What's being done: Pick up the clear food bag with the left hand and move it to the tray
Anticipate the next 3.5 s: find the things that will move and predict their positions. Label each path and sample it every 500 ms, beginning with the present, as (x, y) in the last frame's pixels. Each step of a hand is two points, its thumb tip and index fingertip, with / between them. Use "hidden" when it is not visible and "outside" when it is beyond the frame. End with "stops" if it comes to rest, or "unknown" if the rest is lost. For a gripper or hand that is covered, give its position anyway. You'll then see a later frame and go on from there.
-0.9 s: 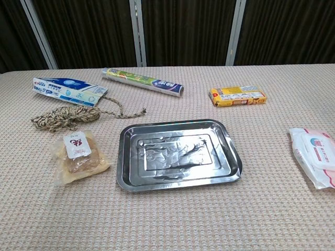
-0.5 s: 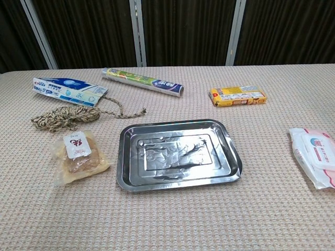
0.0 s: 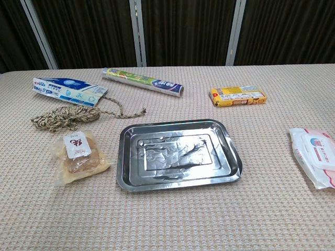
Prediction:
clear food bag: (81, 157) (81, 157) (81, 157) (80, 157) (82, 156) (90, 145) (114, 121) (155, 161)
left robot hand: outside outside (6, 169)/(48, 104) (45, 177)/(84, 124) (70, 174)/(98, 135) (89, 149)/(103, 129) (113, 124)/(129, 95) (163, 153)/(185, 97)

